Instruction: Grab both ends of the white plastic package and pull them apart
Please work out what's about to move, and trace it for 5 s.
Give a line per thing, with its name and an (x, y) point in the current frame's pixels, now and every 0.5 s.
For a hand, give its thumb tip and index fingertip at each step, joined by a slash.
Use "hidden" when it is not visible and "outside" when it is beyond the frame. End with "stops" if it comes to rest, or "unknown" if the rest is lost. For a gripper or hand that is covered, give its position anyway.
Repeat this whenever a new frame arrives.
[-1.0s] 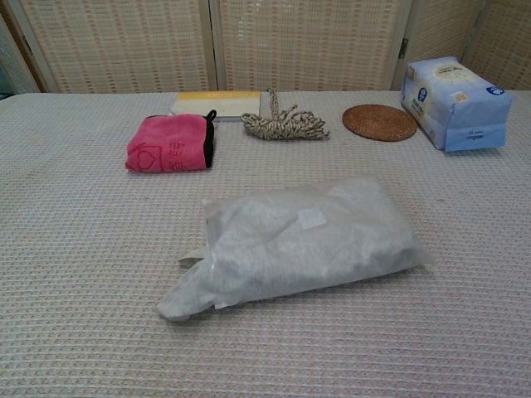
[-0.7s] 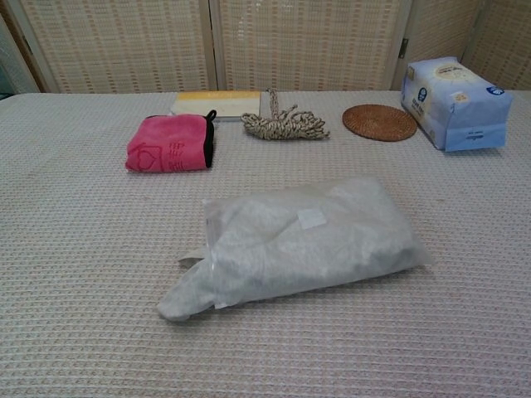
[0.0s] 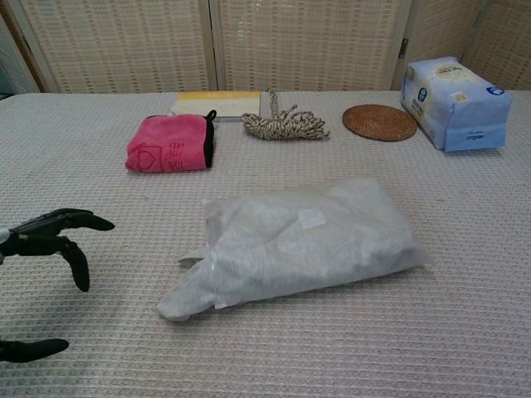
translucent white plastic bag: (310, 240) (310, 240) (310, 240) (310, 240) (310, 240) (310, 240) (310, 240) (310, 240) (310, 239) (311, 237) (334, 227)
left robot hand: (66, 344)/(85, 289) (158, 316)/(168, 274) (197, 327)/(204, 284) (190, 300)/(193, 285) (196, 303)/(198, 284) (203, 301)/(206, 284) (200, 295)/(204, 278) (198, 287)/(203, 270) (195, 281)/(199, 266) (194, 278)/(197, 263) (173, 255)/(176, 241)
right robot hand: outside outside outside outside outside (492, 260)/(479, 235) (453, 271)/(444, 248) (432, 264)/(426, 247) (426, 262)/(422, 247) (426, 252)/(426, 244) (455, 230)/(456, 223)

